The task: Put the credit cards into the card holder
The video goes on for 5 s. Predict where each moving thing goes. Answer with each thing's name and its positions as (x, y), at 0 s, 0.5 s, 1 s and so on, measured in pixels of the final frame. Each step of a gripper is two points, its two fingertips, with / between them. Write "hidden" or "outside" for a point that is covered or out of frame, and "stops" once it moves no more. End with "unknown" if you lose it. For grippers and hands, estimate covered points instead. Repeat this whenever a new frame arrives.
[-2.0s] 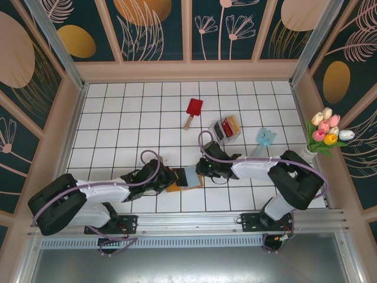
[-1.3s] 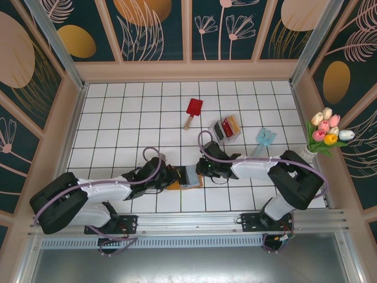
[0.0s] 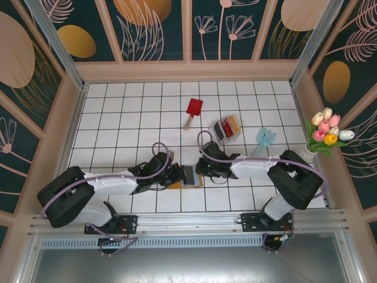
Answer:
robot's left gripper: (184, 175)/(185, 174) (186, 177)/(190, 176) (178, 171)/(187, 168) (162, 178)/(173, 174) (168, 178)/(170, 177) (167, 177)/(168, 177) stops
robot's right gripper: (198, 169)/(201, 170) (199, 169)/(201, 170) (202, 169)/(206, 170) (201, 171)/(207, 172) (200, 173)/(205, 174) (204, 172)/(206, 173) (212, 170)/(218, 172) (197, 171)/(200, 172) (198, 172)/(203, 173) (198, 170)/(203, 170) (201, 169)/(201, 169)

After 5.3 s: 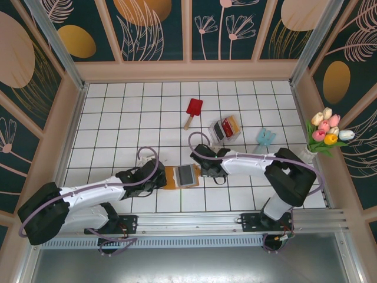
orange card holder: (180, 176) (180, 177) (180, 177) (181, 176) (184, 175) (190, 173) (194, 173) (191, 173) stops
robot's left gripper: (163, 178)/(163, 178) (163, 178)/(163, 178) (163, 178)/(163, 178) (164, 177)/(164, 177) (164, 175)/(165, 175) (185, 167)/(191, 166) (197, 173)/(203, 171) (195, 172)/(197, 171) (181, 161)/(186, 159) (176, 175)/(184, 173) (181, 176)/(187, 175)
robot's right gripper: (212, 170)/(212, 170) (195, 169)/(204, 168) (193, 168)/(202, 167) (203, 166)/(205, 166) (204, 170)/(205, 170) (205, 168)/(206, 168) (208, 168)/(209, 168) (200, 169)/(201, 170) stops

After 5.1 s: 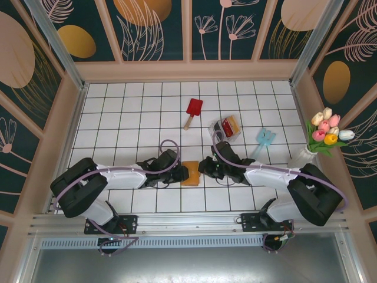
robot's left gripper: (181, 176)/(187, 174) (184, 175)/(188, 174) (184, 176)/(189, 175) (184, 176)/(189, 175) (184, 176)/(189, 175) (184, 176)/(189, 175) (184, 176)/(189, 175) (184, 176)/(189, 175) (181, 174)/(186, 173) (169, 162)/(177, 160) (98, 139)/(118, 128)
robot's right gripper: (199, 168)/(201, 169) (193, 168)/(197, 170) (203, 166)/(205, 167) (201, 171)/(202, 172) (198, 170)/(200, 171) (197, 171)/(199, 172) (196, 171)/(197, 171) (196, 171)/(197, 172) (194, 168)/(196, 168) (217, 131)/(232, 135) (256, 138)/(273, 142)

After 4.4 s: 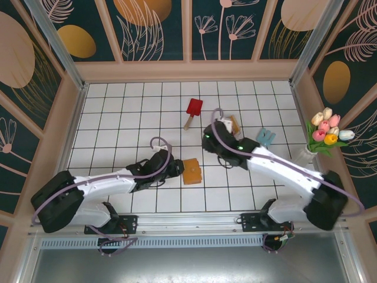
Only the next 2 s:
robot's left gripper: (175, 166)/(182, 165) (107, 138)/(127, 128) (94, 143)/(115, 136) (95, 135)/(116, 129) (95, 133)/(116, 127)
robot's right gripper: (207, 139)/(216, 140) (254, 137)/(271, 141) (257, 131)/(273, 133) (255, 128)/(272, 130) (255, 127)/(275, 131)

